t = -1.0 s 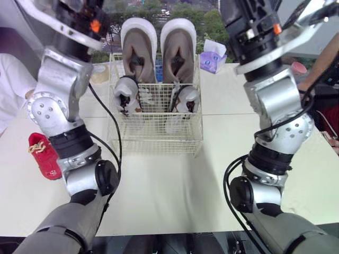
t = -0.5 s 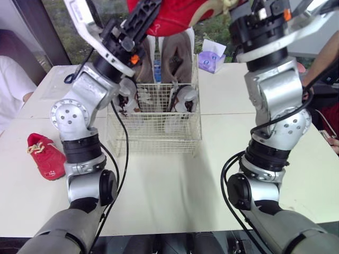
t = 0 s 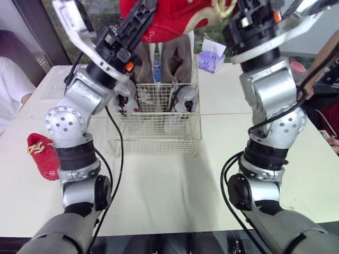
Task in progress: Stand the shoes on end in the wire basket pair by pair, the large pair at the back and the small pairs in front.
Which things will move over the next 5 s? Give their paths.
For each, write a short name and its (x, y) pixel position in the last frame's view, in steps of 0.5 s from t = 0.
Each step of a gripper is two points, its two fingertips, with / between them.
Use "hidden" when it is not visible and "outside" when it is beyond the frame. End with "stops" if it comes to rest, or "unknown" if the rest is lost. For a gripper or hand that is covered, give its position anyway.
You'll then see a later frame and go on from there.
small red shoe with cream laces: (184, 12) (202, 23) (219, 34) (203, 93) (199, 104) (195, 115) (191, 124) stops
small red shoe with cream laces: (47, 157) (47, 157) (47, 157) (47, 157) (47, 157) (47, 157) (47, 156) (48, 148) (48, 140) (69, 104) (111, 93)
left gripper: (146, 0)/(156, 0) (142, 50)/(157, 54) (138, 100)/(158, 109) (130, 128)/(150, 136) outside outside outside outside (35, 130)/(47, 127) (58, 86)/(73, 83) (105, 77)/(120, 72)
right gripper: (229, 0)/(238, 0) (234, 1)/(238, 0) (240, 2)/(237, 0) (200, 65)/(199, 79) (202, 78)/(209, 100) (204, 91)/(219, 120) (206, 101)/(228, 137) (210, 102)/(229, 138) (213, 103)/(231, 139) (203, 110)/(215, 140) (199, 111)/(206, 138)

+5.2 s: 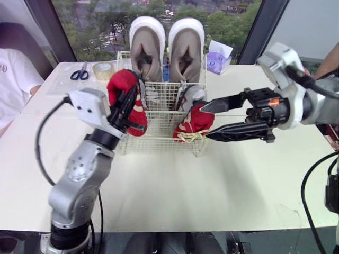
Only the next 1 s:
small red shoe with cream laces: (128, 103) (130, 120) (128, 124)
left gripper: (124, 91)/(137, 85) (128, 117)/(142, 111) (117, 142)/(135, 149)
right gripper: (200, 110)/(205, 135) (200, 110)/(203, 138) (210, 119)/(213, 141)

